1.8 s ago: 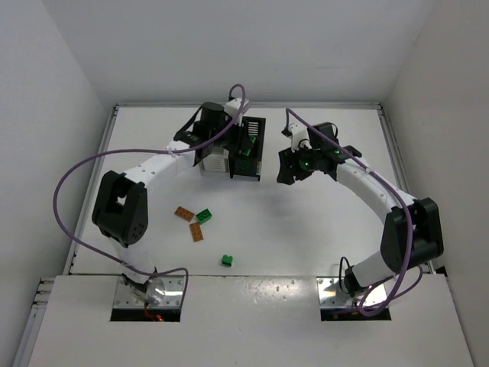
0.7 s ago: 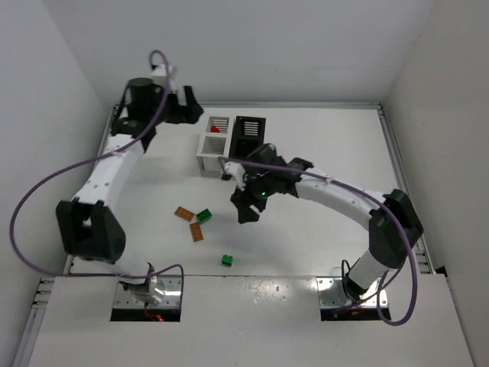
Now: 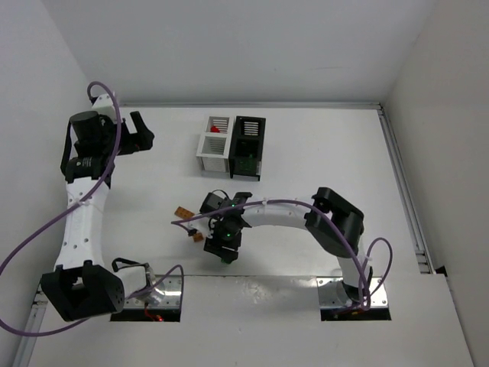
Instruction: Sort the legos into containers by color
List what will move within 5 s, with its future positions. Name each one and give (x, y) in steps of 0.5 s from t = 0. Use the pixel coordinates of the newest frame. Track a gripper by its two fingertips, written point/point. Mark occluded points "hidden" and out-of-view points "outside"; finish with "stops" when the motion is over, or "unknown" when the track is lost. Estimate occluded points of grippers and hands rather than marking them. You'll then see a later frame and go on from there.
small green lego brick: (226, 259) (206, 265) (206, 265) hidden hidden hidden hidden hidden hidden hidden hidden
green lego brick: hidden hidden hidden (204, 216) (204, 216) (204, 216) (204, 216) (204, 216) hidden (205, 204) hidden
robot's left gripper: (125, 137)/(152, 134) (120, 140)/(147, 135) (115, 142)/(142, 137) (111, 142)/(139, 138) (111, 141)/(139, 137) (135, 156)/(159, 156) (169, 176)/(189, 191) (185, 194)/(201, 213) (198, 204)/(211, 222) (210, 197)/(214, 204) (248, 120)/(255, 126)
robot's right gripper: (228, 262)/(230, 248) (226, 267)/(228, 250) (207, 266)/(208, 246) (207, 275)/(205, 257) (209, 260)/(209, 252) (235, 150)/(239, 143) (248, 142)/(253, 137) (241, 154)/(253, 143) (253, 137)/(273, 122) (286, 194)/(305, 182) (280, 205)/(295, 194)

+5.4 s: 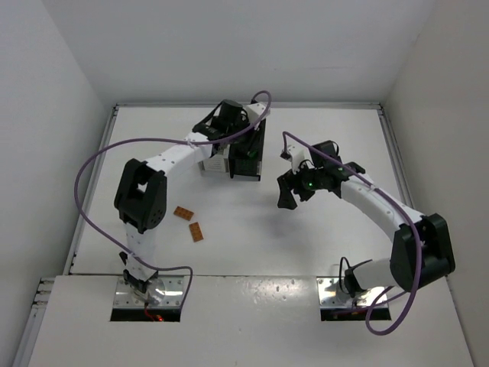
orange lego plate: (196, 232) (196, 232) (196, 232) (196, 232) (198, 231) (215, 229) hidden (218, 143) hidden hidden hidden
robot's left gripper: (254, 141)/(259, 146) (235, 108)/(253, 119) (99, 130)/(129, 129) (96, 168)/(123, 161) (94, 171)/(120, 163) (106, 174)/(130, 169) (151, 184)/(170, 195) (162, 192)/(178, 208) (164, 196)/(177, 214) (174, 198)/(178, 217) (189, 201)/(186, 217)
robot's right gripper: (278, 205)/(292, 192) (258, 207)/(268, 190) (202, 238)/(210, 220) (188, 236)/(203, 218) (191, 236)/(203, 222) (212, 227)/(216, 221) (204, 124)/(210, 118) (216, 142)/(221, 137) (208, 149)/(218, 138) (234, 125)/(251, 112) (268, 126)/(286, 118)

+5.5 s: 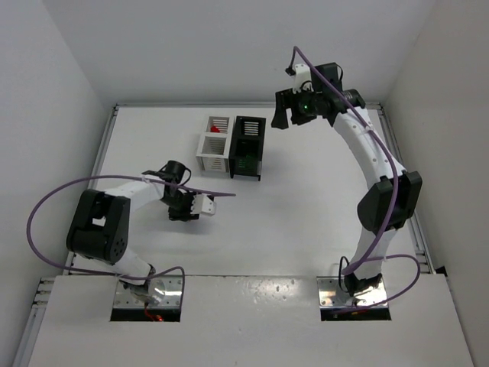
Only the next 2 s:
orange lego plate: hidden hidden (223, 135) (224, 140) (216, 150)
robot's left gripper: (188, 211)/(187, 221) (200, 208)/(199, 216) (220, 127)/(226, 134) (217, 131)/(228, 140) (174, 98)/(199, 107)
robot's right gripper: (273, 125)/(291, 119) (276, 143)/(293, 139) (275, 140)/(291, 135) (276, 138)/(294, 134) (298, 132)/(318, 129)

